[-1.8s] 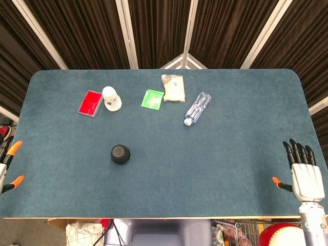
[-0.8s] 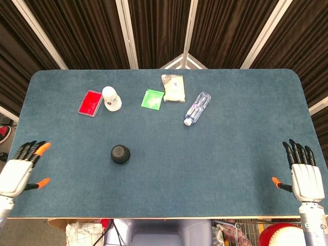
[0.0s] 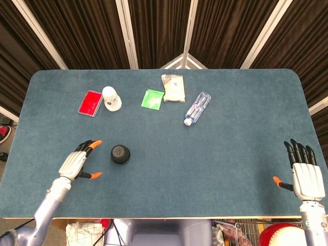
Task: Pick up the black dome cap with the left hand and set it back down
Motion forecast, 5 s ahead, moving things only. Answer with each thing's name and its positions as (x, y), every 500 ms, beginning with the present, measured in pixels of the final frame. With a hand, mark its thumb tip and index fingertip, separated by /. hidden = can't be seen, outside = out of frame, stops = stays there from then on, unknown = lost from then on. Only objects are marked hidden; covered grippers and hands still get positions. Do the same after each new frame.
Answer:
black dome cap: (120, 154) (120, 154) (120, 154) (120, 154) (120, 155) (121, 154) (121, 152) (111, 150) (112, 156) (116, 162) (112, 161)
black round base tray with white dice: (121, 156) (121, 156) (121, 156) (121, 156) (121, 156) (121, 155) (122, 153) (112, 149) (113, 156) (120, 164) (115, 162)
left robot hand: (101, 173)/(101, 141) (114, 169)/(113, 138) (120, 169)/(119, 138) (124, 168)/(123, 138) (123, 167)/(122, 138) (123, 166)/(123, 139) (124, 164)/(125, 141) (106, 162)/(117, 139) (109, 169)/(119, 145) (117, 178)/(125, 154) (114, 177)/(120, 151)

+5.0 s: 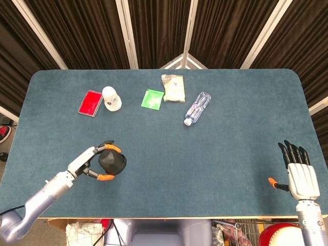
black dome cap: (112, 161) (102, 151) (115, 166) (110, 160) (104, 158) (102, 156) (103, 155) (108, 158) (110, 159) (106, 161) (105, 161)
black round base tray with white dice: (115, 162) (102, 150) (117, 167) (114, 161) (104, 158) (102, 156) (104, 156) (109, 159) (110, 160) (106, 162) (106, 162)
left robot hand: (114, 177)/(120, 151) (96, 161)/(110, 140) (116, 180)/(124, 155) (112, 175)/(120, 152) (101, 170)/(112, 149) (101, 167)/(108, 146) (103, 167)/(109, 145) (108, 169)/(114, 146) (110, 171)/(118, 146) (107, 174)/(116, 147) (104, 174)/(113, 146)

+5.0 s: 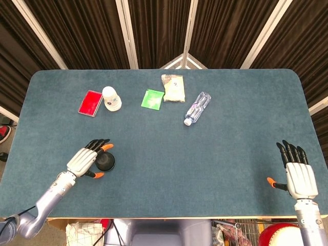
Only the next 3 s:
black dome cap: (105, 161) (106, 161) (107, 160) (111, 159) (125, 161) (131, 162) (131, 162)
left robot hand: (104, 174)/(113, 146) (104, 171)/(113, 145) (106, 168)/(114, 145) (111, 169)/(118, 146) (125, 173)/(133, 150) (131, 174)/(140, 149) (93, 171)/(99, 147)

